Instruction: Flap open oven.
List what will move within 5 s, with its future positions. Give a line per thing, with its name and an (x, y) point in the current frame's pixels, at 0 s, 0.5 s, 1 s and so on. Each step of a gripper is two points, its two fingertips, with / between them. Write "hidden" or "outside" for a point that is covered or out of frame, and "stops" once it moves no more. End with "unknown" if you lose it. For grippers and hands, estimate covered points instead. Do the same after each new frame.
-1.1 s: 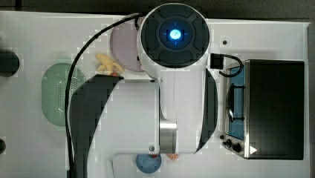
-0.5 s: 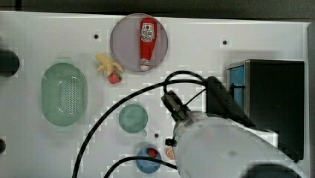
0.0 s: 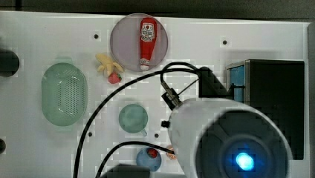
blue oven door with black handle: (236, 102) (236, 102) (236, 102) (236, 102) (236, 102) (235, 102) (231, 102) (226, 102) (220, 102) (212, 101) (209, 101)
robot gripper: (209, 127)/(196, 152) (211, 114)/(196, 136) (231, 113)/(216, 131) (243, 109)/(229, 124) (240, 102)/(228, 115) (237, 97)/(226, 107) (228, 98)/(221, 106) (220, 99)/(215, 105) (211, 100)/(208, 103) (200, 99)/(199, 103) (194, 101)/(193, 105)

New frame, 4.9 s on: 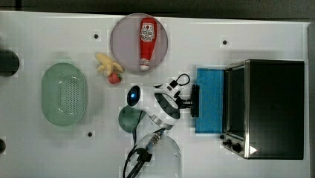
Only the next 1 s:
robot gripper: (194, 102)/(193, 106) (193, 97)/(192, 101) (168, 84)/(168, 94)

